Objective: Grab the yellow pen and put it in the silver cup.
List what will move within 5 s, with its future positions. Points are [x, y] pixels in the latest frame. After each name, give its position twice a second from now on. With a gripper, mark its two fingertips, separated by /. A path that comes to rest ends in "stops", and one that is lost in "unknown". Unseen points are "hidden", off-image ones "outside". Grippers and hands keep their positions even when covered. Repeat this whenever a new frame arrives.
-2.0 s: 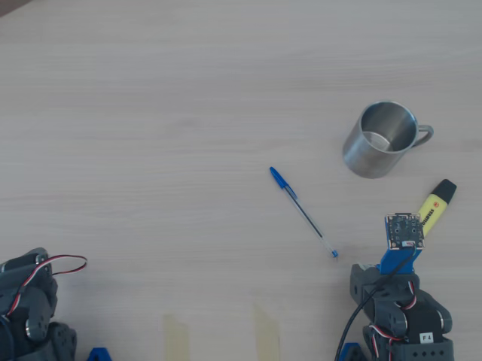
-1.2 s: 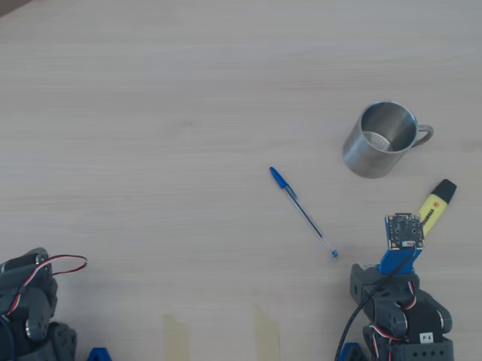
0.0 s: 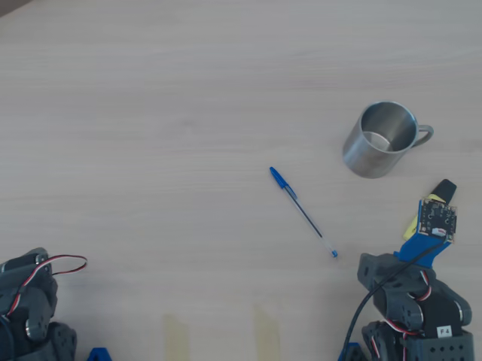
gripper: [367, 244]/[378, 260] [383, 218]/[392, 236] [408, 194]/[414, 212] [440, 194]/[443, 214] [439, 196]/[443, 216] [431, 196]/[436, 215] [429, 193]/[434, 212] [423, 200]/[429, 219] [420, 202]/[425, 220] [414, 213]/[420, 231] [417, 207]/[423, 225]

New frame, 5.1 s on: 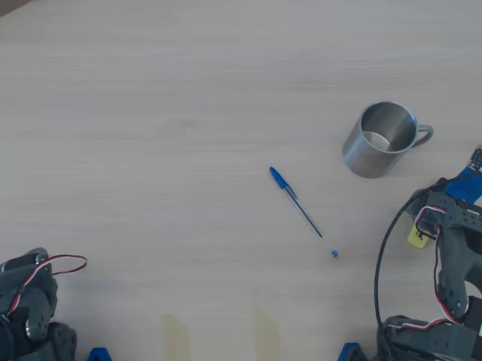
yellow highlighter pen with black cap: [431, 213] [429, 210] [430, 200] [436, 189] [446, 181] [456, 173] [459, 158] [457, 139] [452, 126] [445, 117] [437, 108]
gripper: [418, 206]/[423, 224] [419, 206]/[422, 216] [423, 196]/[425, 207] [427, 185]/[430, 196] [435, 179]/[438, 189] [441, 175]/[444, 185] [447, 161]/[450, 171] [439, 142]/[443, 151] [435, 124]/[440, 131] [436, 115]/[441, 121] [426, 105]/[431, 111]

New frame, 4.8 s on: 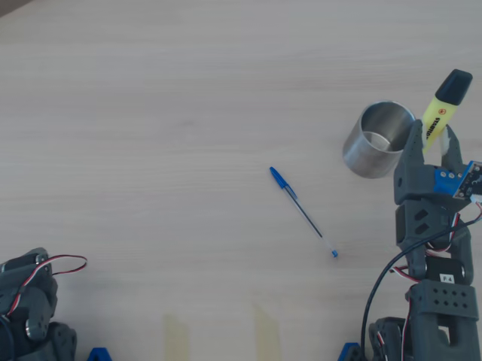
yellow highlighter pen with black cap: [441, 112] [432, 102] [415, 99] [416, 97] [407, 96] [404, 95] [401, 99] [402, 103] [401, 110] stops
gripper: [431, 112]/[436, 118] [423, 101]/[428, 106] [408, 99]/[413, 103] [408, 96]/[413, 101] [400, 96]/[405, 101] [397, 95]/[402, 100] [394, 99]/[399, 104] [395, 103]/[399, 109] [396, 112]/[401, 118] stops

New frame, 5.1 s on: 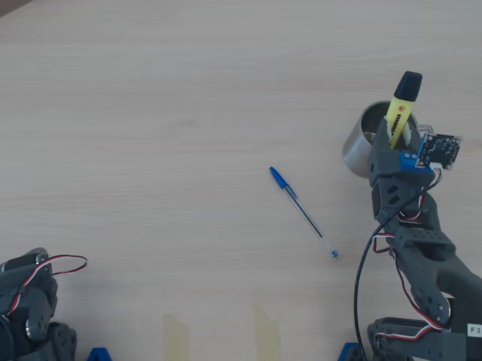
yellow highlighter pen with black cap: [401, 110] [396, 118] [391, 127] [390, 130] stops
gripper: [396, 112]/[401, 118] [393, 109]/[405, 121] [390, 109]/[406, 124] [390, 99]/[411, 117] [382, 93]/[404, 110] [390, 98]/[412, 113] [398, 107]/[420, 119] [409, 125]/[431, 137] [401, 142]/[421, 156] [393, 156]/[413, 173] [388, 180]/[408, 202]

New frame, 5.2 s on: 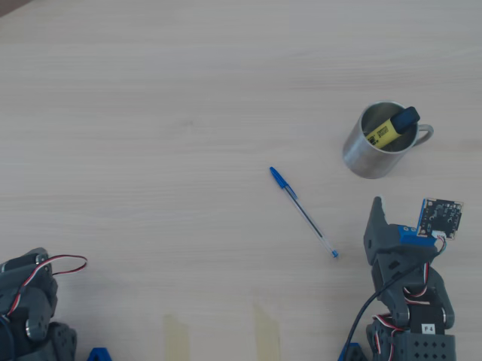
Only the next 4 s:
gripper: [385, 189]/[406, 212] [383, 205]/[404, 230] [377, 216]/[399, 242] [372, 238]/[393, 262] [366, 256]/[381, 272] [367, 257]/[369, 259] stops

